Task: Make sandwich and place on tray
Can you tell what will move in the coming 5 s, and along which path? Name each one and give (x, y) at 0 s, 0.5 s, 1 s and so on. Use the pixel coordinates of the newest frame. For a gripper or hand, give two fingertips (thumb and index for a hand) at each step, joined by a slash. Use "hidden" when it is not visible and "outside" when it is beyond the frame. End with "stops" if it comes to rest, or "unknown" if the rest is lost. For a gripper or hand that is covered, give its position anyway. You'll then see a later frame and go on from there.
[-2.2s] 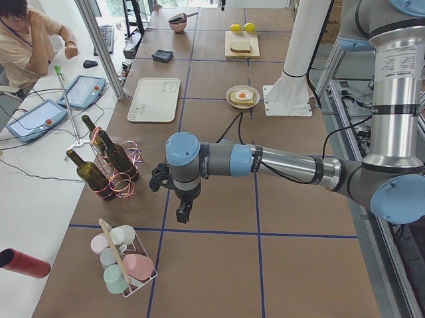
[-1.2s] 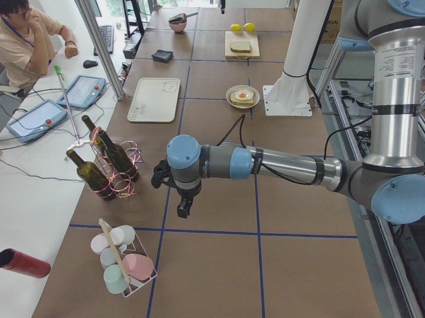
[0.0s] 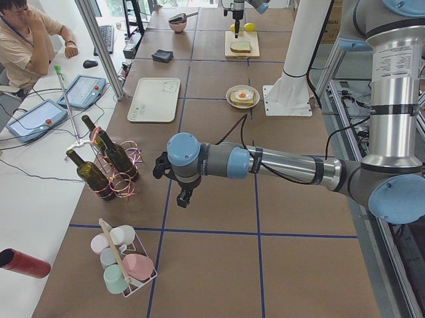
plain bread slice: (240, 47) (240, 47) (240, 47) (240, 47) (240, 47) (239, 50) (239, 70) (240, 85) (241, 88) (243, 92) (243, 92)
hand on the left: (29, 17)/(29, 11) (30, 18)/(31, 13) (31, 20)/(31, 15) (25, 19)/(28, 13) (21, 18)/(25, 12) (19, 17)/(23, 10) (21, 16)/(24, 9) (23, 16)/(25, 10) (25, 18)/(26, 13) (27, 21)/(27, 17) (27, 21)/(28, 17)
robot's left gripper: (187, 202)/(197, 180) (187, 201)/(196, 179) (186, 200)/(196, 179) (186, 200)/(196, 179) (186, 200)/(196, 179) (186, 200)/(196, 178) (185, 197)/(196, 176) (185, 192)/(196, 171) stops
robot's right gripper: (237, 39)/(237, 36) (239, 42)/(239, 39) (240, 45)/(240, 41) (241, 45)/(240, 43) (241, 45)/(241, 45) (239, 46)/(239, 46) (236, 65)/(236, 65) (241, 84)/(241, 84) (245, 87)/(245, 87) stops

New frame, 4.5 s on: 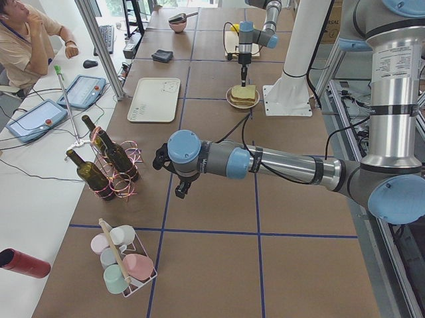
robot's left gripper: (185, 192)/(196, 171) (185, 190)/(197, 169) (190, 173)/(200, 154) (211, 139)/(216, 121) (230, 123)/(232, 108) (236, 115)/(236, 106) (237, 112)/(237, 105) (240, 111)/(241, 105) (241, 111)/(241, 107) (244, 111)/(245, 108) (246, 109)/(246, 107)
robot's right gripper: (244, 88)/(244, 88) (243, 88)/(243, 87) (241, 79)/(242, 77) (232, 62)/(234, 60) (226, 55)/(230, 53) stops

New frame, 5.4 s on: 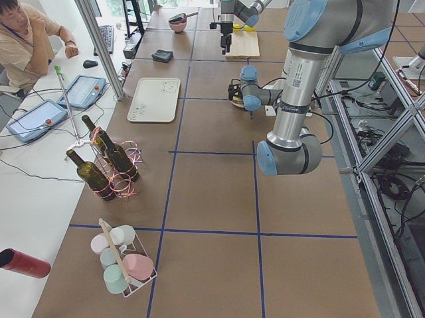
plain bread slice: hidden hidden hidden (199, 79) (167, 85) (154, 88) (153, 91) stops
round white plate: (244, 97) (232, 90) (220, 84) (200, 83) (167, 89) (155, 93) (153, 96) stops
bread slice with fried egg: (244, 97) (232, 91) (220, 85) (200, 83) (167, 90) (155, 94) (153, 97) stops
hand on the left: (29, 21)/(31, 17) (27, 19)/(28, 14) (25, 18)/(25, 12) (26, 17)/(27, 10) (32, 17)/(34, 12) (36, 21)/(39, 17) (38, 27)/(43, 26) (41, 34)/(47, 34) (42, 45)/(48, 44) (44, 57)/(49, 55) (45, 66)/(50, 63)
hand on the right: (66, 56)/(69, 58) (66, 56)/(69, 58) (66, 56)/(69, 58) (66, 56)/(69, 58) (66, 56)/(69, 58) (63, 55)/(66, 58) (57, 55)/(60, 57) (51, 54)/(55, 56) stops
robot's left gripper: (246, 109)/(246, 108) (246, 103)/(246, 102) (236, 92)/(236, 92) (214, 88)/(214, 87) (178, 95)/(178, 94) (166, 104)/(166, 103) (166, 105)/(165, 104) (171, 106)/(168, 102) (193, 118)/(192, 112) (195, 155)/(197, 149) (179, 194)/(183, 188)
robot's right gripper: (225, 56)/(229, 54) (225, 55)/(229, 53) (227, 47)/(231, 45) (226, 41)/(232, 39) (227, 41)/(233, 38) (228, 41)/(233, 39) (229, 42)/(234, 40) (227, 40)/(232, 38) (225, 29)/(227, 27) (223, 12)/(223, 8) (221, 1)/outside

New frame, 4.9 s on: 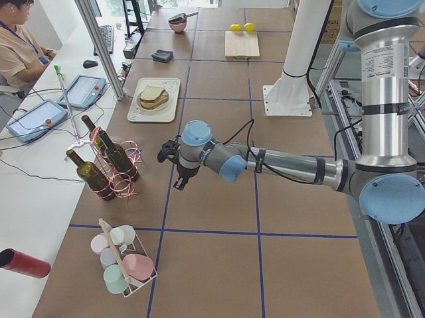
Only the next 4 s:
hand on the left: (45, 68)/(50, 65) (45, 54)/(50, 53) (46, 41)/(51, 41) (54, 40)/(59, 39) (66, 44)/(71, 41) stops
hand on the right: (53, 56)/(57, 56) (48, 59)/(51, 61) (43, 62)/(46, 65) outside outside outside outside outside outside
robot's left gripper: (180, 190)/(184, 184) (186, 209)/(193, 195) (188, 213)/(199, 192) (190, 214)/(201, 193) (190, 213)/(201, 192) (187, 205)/(199, 185) (181, 202)/(193, 183) (181, 208)/(193, 188) (191, 216)/(200, 194)

